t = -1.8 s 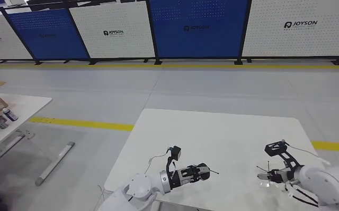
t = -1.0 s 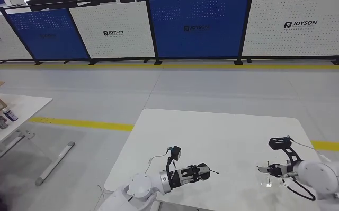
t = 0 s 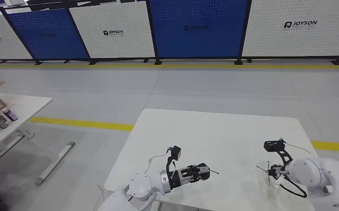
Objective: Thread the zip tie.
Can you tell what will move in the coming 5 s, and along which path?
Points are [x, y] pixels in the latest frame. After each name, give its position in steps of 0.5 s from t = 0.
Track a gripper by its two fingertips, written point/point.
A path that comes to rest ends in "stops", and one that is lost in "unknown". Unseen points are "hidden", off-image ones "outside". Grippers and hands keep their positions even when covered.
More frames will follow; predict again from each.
black zip tie: [269, 172] [269, 172] [269, 172] [268, 171] [269, 172] [275, 172] [275, 171] [275, 165] [275, 162] [275, 158] [272, 158]
robot's right gripper: [265, 173]/[275, 173] [262, 175]/[272, 174] [264, 174]/[271, 174] [267, 174]/[267, 174] [269, 171]/[270, 171] [273, 172]/[273, 172] [273, 170]/[273, 170] [273, 161]/[273, 161] [273, 161]/[273, 161] [272, 153]/[273, 153] [270, 155]/[270, 155]

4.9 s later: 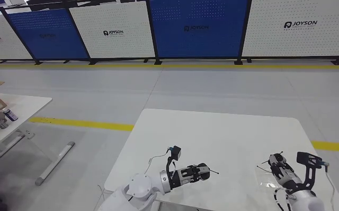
black zip tie: [207, 169] [211, 172] [216, 174] [219, 176] [219, 176] [219, 176] [219, 176] [221, 169] [222, 168] stops
black zip tie: [272, 158] [272, 158] [273, 157] [272, 158] [271, 159] [272, 162] [277, 166] stops
robot's left gripper: [211, 168]/[211, 167] [215, 168]/[215, 168] [224, 175]/[224, 175] [224, 175]/[224, 175] [224, 175]/[224, 175] [224, 175]/[224, 175] [224, 175]/[224, 175] [225, 169]/[226, 169] [228, 166]/[228, 166] [232, 168]/[233, 168] [228, 163]/[228, 163]
robot's right gripper: [270, 155]/[270, 155] [270, 155]/[270, 155] [270, 155]/[270, 155] [277, 154]/[278, 154] [268, 156]/[268, 156] [269, 156]/[269, 156] [275, 164]/[275, 164] stops

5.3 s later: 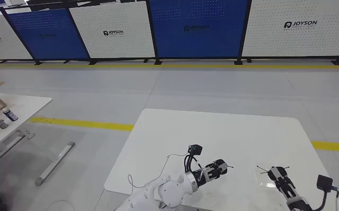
black zip tie: [275, 170] [265, 170] [255, 170] [255, 170] [250, 168] [247, 166] stops
robot's right gripper: [271, 167]/[272, 167] [258, 172]/[258, 172] [253, 166]/[253, 166] [253, 166]/[253, 166] [247, 164]/[247, 164] [245, 162]/[246, 162] stops

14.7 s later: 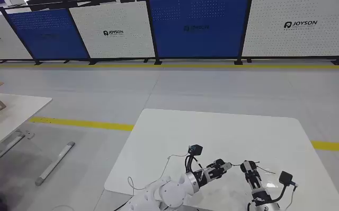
black zip tie: [247, 164] [245, 164] [244, 165] [243, 165] [242, 165] [242, 165] [242, 166] [242, 167] [240, 166] [239, 163] [239, 163]
robot's left gripper: [226, 163]/[233, 163] [229, 164]/[234, 164] [232, 163]/[232, 163] [233, 164]/[233, 164] [233, 164]/[233, 164] [232, 164]/[232, 164] [231, 163]/[231, 163] [232, 163]/[232, 163] [231, 163]/[232, 163] [230, 161]/[230, 161] [230, 161]/[230, 161]
robot's right gripper: [244, 160]/[244, 160] [242, 161]/[242, 161] [242, 161]/[242, 161] [241, 161]/[241, 161] [240, 161]/[240, 161] [240, 161]/[241, 162] [242, 162]/[243, 163] [243, 163]/[243, 163] [241, 162]/[241, 162] [242, 163]/[246, 168] [244, 162]/[244, 162]

